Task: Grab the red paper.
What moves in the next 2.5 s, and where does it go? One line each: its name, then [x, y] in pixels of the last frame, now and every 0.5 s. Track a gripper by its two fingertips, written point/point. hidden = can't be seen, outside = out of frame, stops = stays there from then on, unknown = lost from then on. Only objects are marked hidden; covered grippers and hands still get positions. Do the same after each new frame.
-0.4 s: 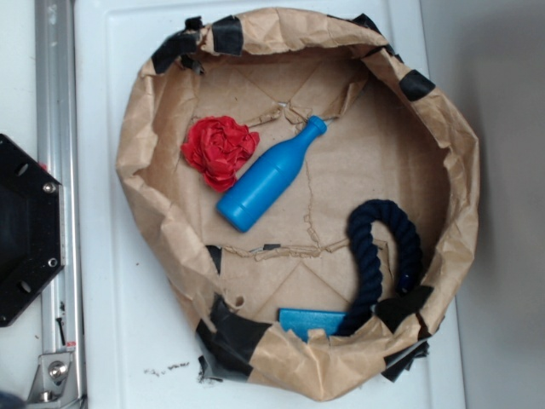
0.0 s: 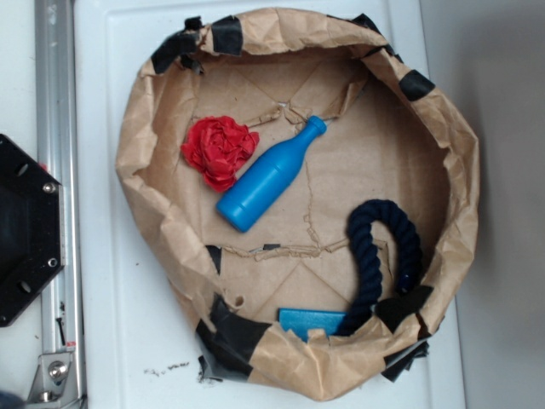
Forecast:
crumpled red paper: [220, 151] [220, 151] [220, 151] [236, 154] [252, 157] [265, 159]
blue plastic bottle: [269, 177] [269, 177] [269, 177] [282, 182] [295, 187] [305, 191]
black robot gripper: outside [175, 115]/[264, 141] [213, 111]/[298, 132] [224, 121]/[307, 143] [234, 132]/[316, 153] [243, 141]/[324, 162]

